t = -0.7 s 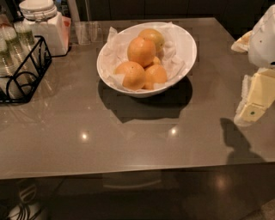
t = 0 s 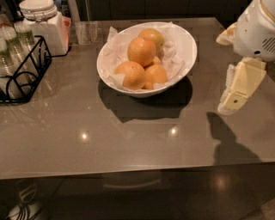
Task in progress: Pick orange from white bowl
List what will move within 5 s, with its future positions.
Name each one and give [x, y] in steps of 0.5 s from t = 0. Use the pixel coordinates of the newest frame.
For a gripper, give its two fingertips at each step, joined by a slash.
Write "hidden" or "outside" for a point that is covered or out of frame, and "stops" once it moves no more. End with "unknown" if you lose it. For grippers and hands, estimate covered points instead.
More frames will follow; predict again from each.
robot gripper: [224, 111]/[219, 41] [202, 101]/[192, 33] [180, 92]/[164, 25] [172, 88]/[156, 22] [159, 79]/[137, 16] [160, 77]/[139, 16] [162, 71]/[140, 16] [162, 63]/[140, 10] [159, 63]/[135, 12] [154, 66]/[129, 18] [151, 70]/[123, 23]

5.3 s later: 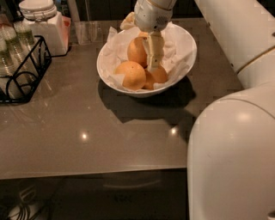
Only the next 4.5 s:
orange: [141, 52] [141, 52] [141, 52] [141, 52] [141, 52] [144, 49] [150, 40] [153, 36] [151, 31] [148, 33]
robot gripper: [151, 71]/[123, 27] [153, 73]/[123, 32] [152, 73]/[125, 37] [149, 72]/[129, 41] [148, 72]/[130, 43] [149, 67]/[133, 38] [151, 57]/[140, 27] [151, 55]/[144, 21] [146, 52]/[143, 14] [143, 54]/[138, 16]

